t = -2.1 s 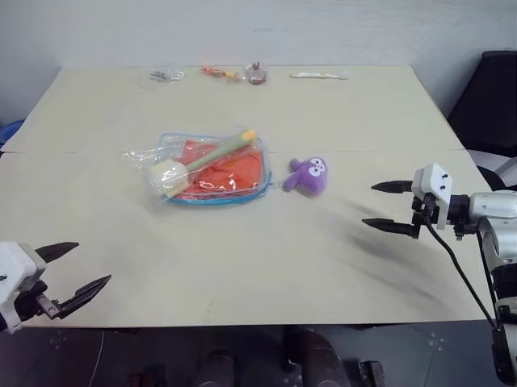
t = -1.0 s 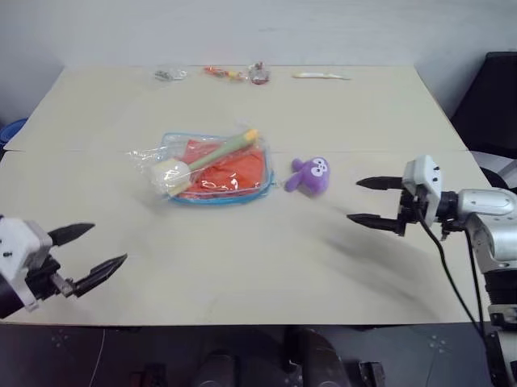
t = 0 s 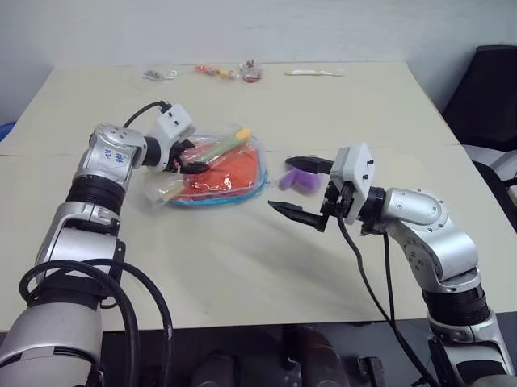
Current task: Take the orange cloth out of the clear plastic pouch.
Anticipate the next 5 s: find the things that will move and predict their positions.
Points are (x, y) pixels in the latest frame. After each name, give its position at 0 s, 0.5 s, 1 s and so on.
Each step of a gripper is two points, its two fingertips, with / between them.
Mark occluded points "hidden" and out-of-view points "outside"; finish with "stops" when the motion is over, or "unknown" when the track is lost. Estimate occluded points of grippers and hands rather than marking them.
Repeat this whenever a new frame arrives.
green sponge brush in plastic wrap: (196, 166) (154, 160) (79, 198) (48, 225) stops
clear plastic pouch with blue trim: (212, 168) (206, 170) (207, 169) (211, 168) (209, 169) (208, 172) (208, 187) (208, 201) (209, 209) (210, 211) (211, 214)
orange cloth: (213, 169) (208, 170) (212, 169) (215, 168) (212, 169) (211, 172) (212, 187) (213, 201) (214, 209) (215, 212) (216, 214)
purple plush toy: (303, 175) (299, 174) (303, 175) (306, 175) (304, 174) (303, 175) (301, 181) (299, 186) (299, 192) stops
left gripper: (195, 145)/(210, 167) (157, 143)/(160, 151) (83, 177)/(82, 181) (83, 196)/(83, 202) (133, 188)/(136, 198) (163, 188)/(167, 198) (161, 206)/(162, 215) (158, 225)/(157, 233) (155, 231)/(154, 239) (152, 226)/(153, 242) (156, 224)/(162, 254)
right gripper: (284, 160)/(268, 202) (285, 163)/(269, 204) (275, 166)/(264, 209) (273, 168)/(263, 212) (280, 168)/(268, 211) (288, 171)/(276, 213) (295, 186)/(287, 228) (301, 200)/(298, 243) (305, 201)/(304, 243) (308, 192)/(304, 233) (307, 183)/(297, 216)

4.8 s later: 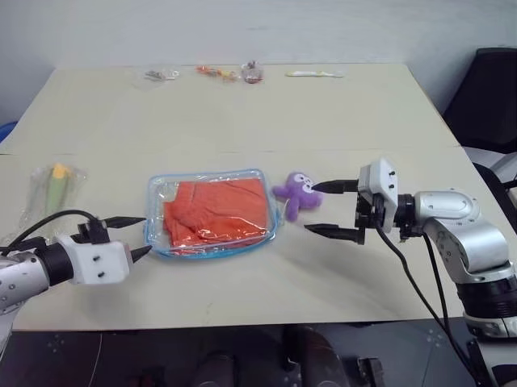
clear plastic pouch with blue trim: (211, 214) (211, 214) (207, 213) (201, 216) (201, 225) stops
orange cloth: (216, 214) (216, 214) (213, 213) (208, 215) (206, 225) stops
purple plush toy: (299, 193) (300, 193) (299, 189) (294, 212) (268, 234) (264, 249) (278, 232) (263, 263) (254, 271) stops
left gripper: (147, 219)/(152, 247) (169, 232)/(177, 266) (172, 213)/(184, 245) (183, 221)/(194, 253) (195, 232)/(204, 265) (199, 235)/(207, 266) (196, 232)/(205, 263) (195, 232)/(206, 264) (199, 235)/(208, 266) (203, 235)/(211, 267) (226, 243)/(233, 271)
right gripper: (311, 188)/(304, 226) (301, 177)/(287, 202) (307, 181)/(296, 190) (303, 206)/(295, 215) (275, 226)/(279, 241) (266, 243)/(274, 255) (278, 227)/(289, 239) (263, 260)/(272, 270) (249, 262)/(263, 287) (284, 230)/(296, 267) (294, 206)/(304, 247)

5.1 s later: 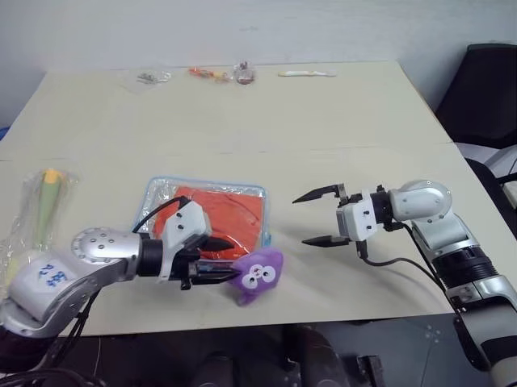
clear plastic pouch with blue trim: (204, 225) (202, 225) (202, 224) (202, 224) (204, 225) (204, 225) (207, 225) (223, 223) (242, 216) (250, 211) (251, 211)
orange cloth: (208, 226) (208, 224) (209, 224) (210, 224) (212, 226) (211, 226) (214, 225) (230, 222) (248, 215) (254, 210) (255, 210)
purple plush toy: (256, 273) (264, 275) (258, 282) (244, 287) (238, 293) (239, 292) (231, 289) (196, 279) (153, 263) (142, 253) (154, 256)
left gripper: (235, 246)/(242, 273) (251, 255)/(257, 282) (241, 267)/(246, 286) (226, 282)/(230, 290) (219, 289)/(222, 297) (220, 289)/(223, 297) (211, 289)/(214, 297) (170, 286)/(173, 292) (125, 267)/(130, 270) (118, 247)/(123, 257) (142, 233)/(147, 255)
right gripper: (292, 202)/(301, 241) (293, 208)/(303, 249) (289, 208)/(298, 250) (281, 209)/(290, 251) (261, 237)/(270, 259) (257, 246)/(264, 263) (262, 250)/(266, 254) (285, 237)/(290, 241) (304, 230)/(309, 234) (309, 226)/(313, 236) (309, 222)/(310, 247)

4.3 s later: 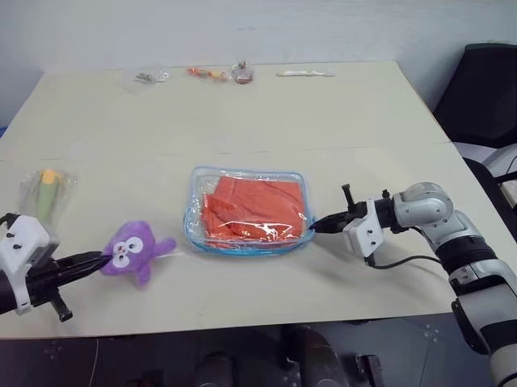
clear plastic pouch with blue trim: (249, 211) (250, 211) (252, 211) (254, 211) (256, 211) (258, 211) (260, 209) (274, 209) (279, 206) (278, 203) (276, 200)
orange cloth: (254, 210) (255, 210) (256, 210) (258, 210) (259, 210) (261, 210) (263, 207) (278, 207) (283, 204) (281, 201) (278, 200)
purple plush toy: (136, 252) (148, 255) (161, 258) (170, 257) (177, 263) (179, 265) (180, 265) (188, 262) (193, 259) stops
left gripper: (107, 254)/(112, 257) (131, 240)/(136, 256) (154, 226)/(159, 254) (179, 206)/(186, 243) (203, 202)/(208, 238) (209, 210)/(209, 246) (212, 220)/(211, 227) (229, 211)/(230, 217) (237, 206)/(238, 212) stops
right gripper: (309, 227)/(314, 231) (309, 224)/(312, 242) (308, 220)/(309, 253) (305, 219)/(304, 263) (302, 221)/(299, 264) (302, 219)/(299, 263) (305, 219)/(300, 261) (294, 226)/(290, 246) (285, 223)/(283, 234) (286, 212)/(280, 232) (292, 205)/(282, 229)

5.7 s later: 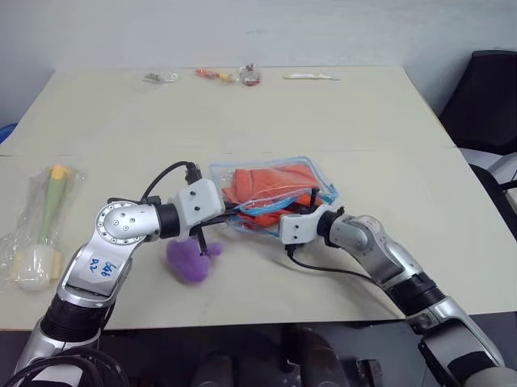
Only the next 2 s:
clear plastic pouch with blue trim: (273, 198) (272, 194) (271, 189) stops
orange cloth: (272, 198) (300, 196) (327, 194) (371, 170) (407, 191)
purple plush toy: (191, 258) (201, 246) (210, 234) stops
left gripper: (239, 205)/(240, 212) (234, 202)/(236, 208) (230, 200)/(231, 204) (222, 192)/(228, 205) (211, 170)/(219, 197)
right gripper: (284, 209)/(281, 214) (318, 196)/(316, 204) (352, 184)/(351, 193) (397, 164)/(396, 171) (414, 201)/(411, 207)

